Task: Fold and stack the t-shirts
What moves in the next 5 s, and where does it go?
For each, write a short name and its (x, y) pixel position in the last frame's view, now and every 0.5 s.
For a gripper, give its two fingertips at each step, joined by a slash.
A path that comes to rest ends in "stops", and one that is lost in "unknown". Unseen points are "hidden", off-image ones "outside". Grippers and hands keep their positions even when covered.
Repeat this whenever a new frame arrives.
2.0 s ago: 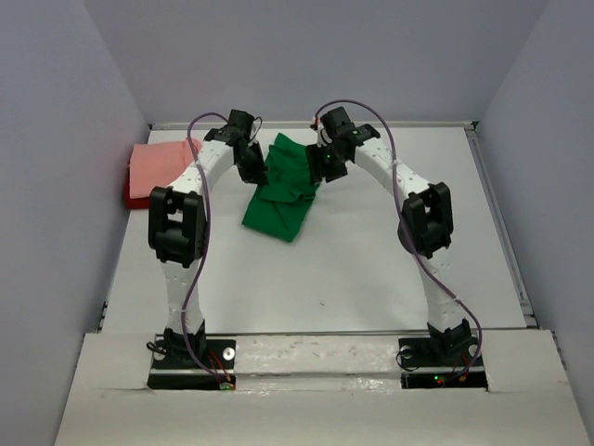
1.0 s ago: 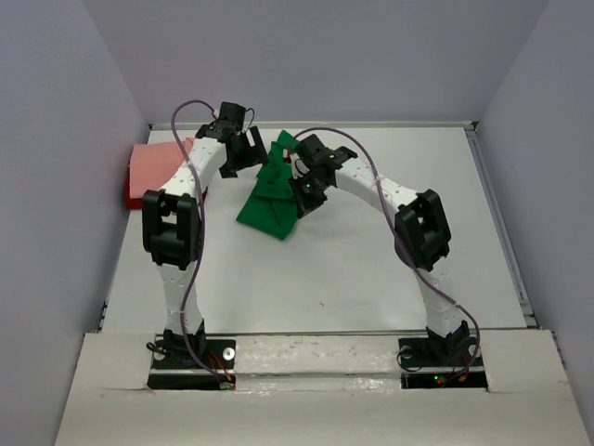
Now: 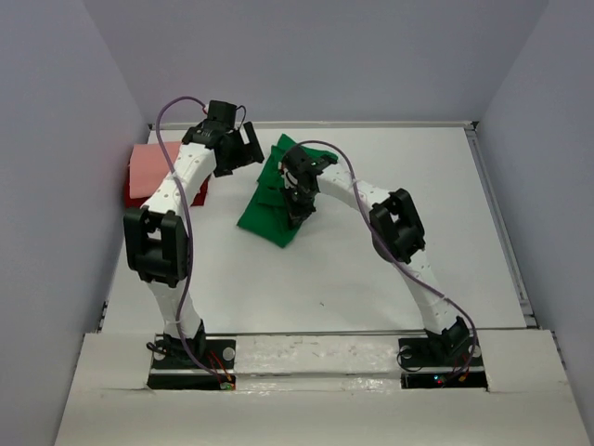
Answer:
green t-shirt: (285, 190) (301, 217) (308, 225) (315, 232) stops
robot's left gripper: (233, 172)/(260, 161) (231, 168)/(259, 157) (229, 190)/(257, 180) (245, 195)/(273, 188) (271, 227)/(300, 225) (277, 247)/(303, 243) (292, 257)/(318, 255) (298, 247)/(322, 245) (306, 246)/(311, 246) (299, 232)/(302, 232) (283, 221)/(289, 219)
robot's right gripper: (292, 229)/(292, 229) (319, 255)/(319, 255) (347, 263)/(347, 263) (336, 239)/(337, 239) (329, 237)/(337, 236) (361, 204)/(370, 205) (387, 207)/(395, 209) (385, 214)/(393, 216) (385, 214)/(392, 216) (382, 217)/(389, 219) (378, 223)/(380, 224)

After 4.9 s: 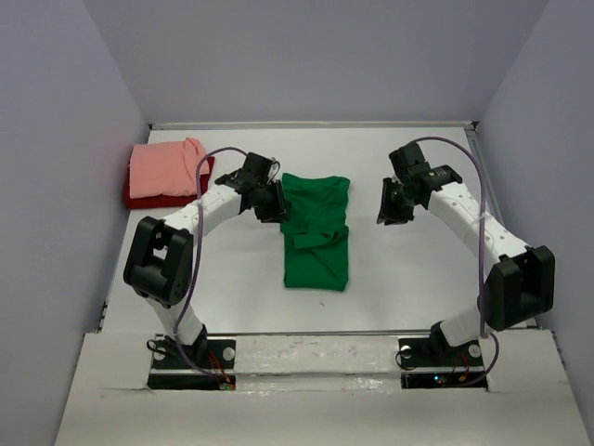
robot's left gripper: (283, 221)/(290, 219) (270, 216)/(280, 214) (289, 222)/(291, 221) (294, 255)/(294, 255) (310, 272)/(310, 272) (319, 262)/(319, 262) (313, 253)/(313, 253) (304, 246)/(304, 246) (309, 232)/(309, 232) (310, 217)/(310, 217) (290, 206)/(290, 206)
robot's right gripper: (380, 221)/(385, 222) (334, 230)/(346, 230) (325, 234)/(325, 234) (333, 243)/(333, 243) (333, 247)/(333, 247) (338, 259)/(338, 259) (338, 280)/(338, 280) (334, 283)/(334, 283) (325, 284)/(325, 284) stops

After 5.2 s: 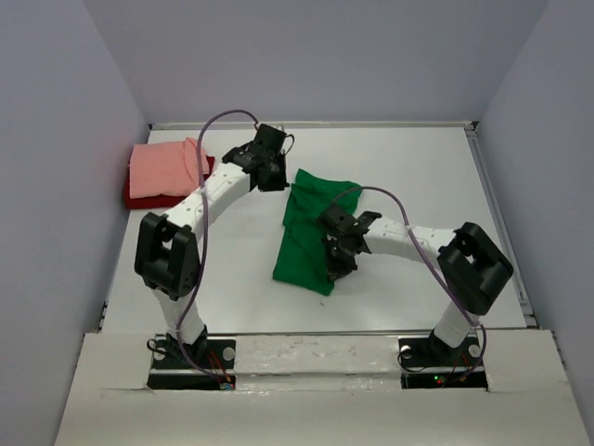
robot's left gripper: (281, 188)/(281, 188) (268, 239)/(268, 239) (270, 252)/(270, 252) (281, 256)/(281, 256) (285, 265)/(285, 265) (300, 275)/(300, 275) (278, 254)/(293, 253) (276, 286)/(297, 283) (282, 286)/(301, 282) (288, 287)/(305, 282) (290, 287)/(303, 283)
robot's right gripper: (330, 279)/(330, 279) (338, 263)/(359, 262) (348, 271)/(348, 271) (349, 264)/(349, 264) (348, 261)/(348, 261) (325, 245)/(325, 245) (340, 250)/(355, 250) (346, 270)/(366, 272) (347, 292)/(366, 297) (338, 286)/(355, 292) (339, 279)/(356, 285)

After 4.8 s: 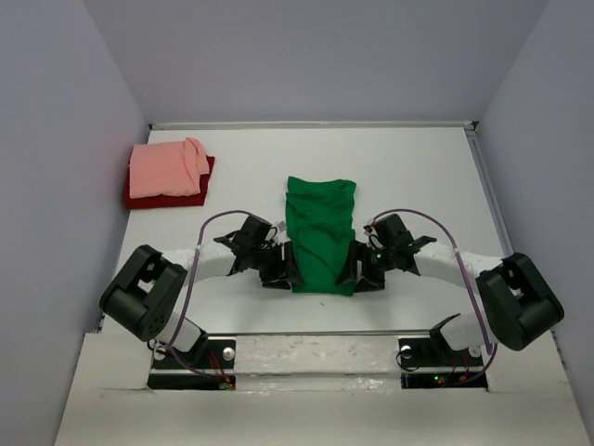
green t-shirt: (321, 236) (321, 236) (321, 236) (321, 237) (322, 237) (323, 238) (323, 238) (323, 238) (323, 238) (321, 229) (322, 223)
robot's left gripper: (290, 286)/(304, 282) (292, 286)/(301, 283) (293, 285)/(299, 283) (296, 284)/(296, 284) (298, 278)/(298, 278) (300, 275)/(300, 275) (300, 277)/(300, 277) (300, 278)/(300, 278) (300, 279)/(300, 279) (304, 274)/(304, 274) (311, 252)/(311, 252)
robot's right gripper: (337, 282)/(355, 288) (339, 276)/(356, 282) (333, 276)/(350, 282) (336, 286)/(336, 286) (345, 284)/(345, 284) (334, 280)/(362, 287) (350, 298)/(366, 302) (340, 291)/(356, 296) (346, 293)/(346, 293) (352, 276)/(352, 276) (352, 256)/(352, 256)

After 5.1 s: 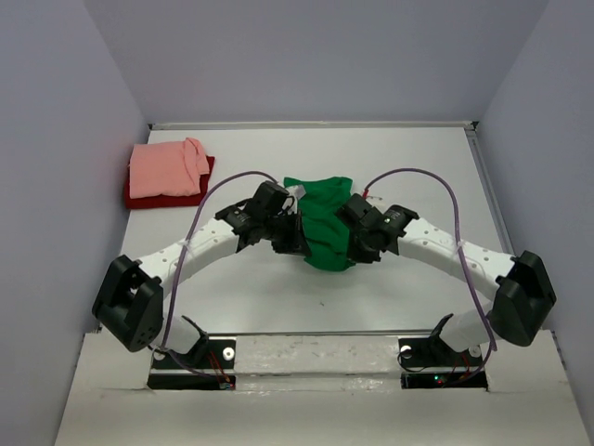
green t-shirt: (322, 222) (329, 239) (326, 231) (325, 221) (325, 212) (325, 203) (324, 199) (316, 186) (313, 182) stops
robot's left gripper: (311, 253)/(311, 253) (309, 266)/(309, 266) (313, 252)/(313, 252) (304, 192)/(304, 192) (301, 190)/(301, 190) (305, 175)/(305, 175) (306, 174)/(306, 174) (303, 156)/(303, 156) (286, 156)/(311, 154) (294, 167)/(301, 167) (307, 162)/(307, 162)
robot's right gripper: (354, 259)/(354, 259) (364, 275)/(364, 275) (357, 258)/(357, 258) (366, 199)/(366, 199) (351, 197)/(351, 197) (352, 182)/(356, 182) (345, 183)/(368, 183) (351, 174)/(370, 173) (349, 170)/(371, 169) (340, 170)/(340, 170) (320, 184)/(320, 184)

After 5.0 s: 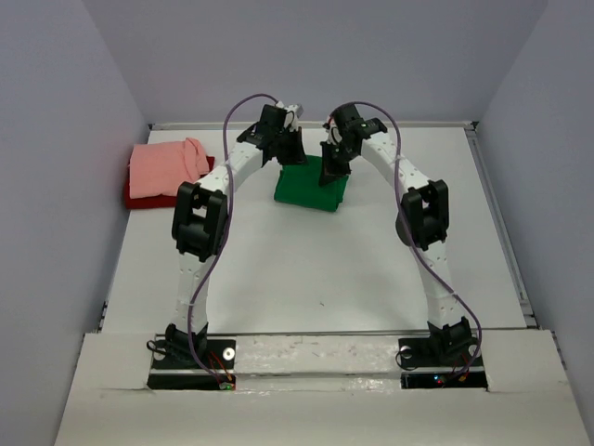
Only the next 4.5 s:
green t-shirt: (312, 183) (311, 183) (311, 190) (316, 218) (320, 241) (323, 247) (326, 253) stops
robot's left gripper: (307, 162)/(307, 162) (305, 168)/(305, 168) (308, 170)/(308, 170) (304, 189)/(304, 189) (314, 231)/(314, 231) (307, 201)/(307, 201) (319, 231)/(319, 231) (323, 237)/(323, 237) (329, 251)/(329, 251) (323, 272)/(323, 272)
robot's right gripper: (320, 184)/(320, 184) (320, 195)/(320, 195) (329, 213)/(329, 213) (334, 231)/(334, 231) (348, 276)/(348, 276) (355, 257)/(355, 257) (350, 256)/(350, 256) (343, 234)/(343, 234) (341, 238)/(341, 238) (341, 245)/(341, 245)

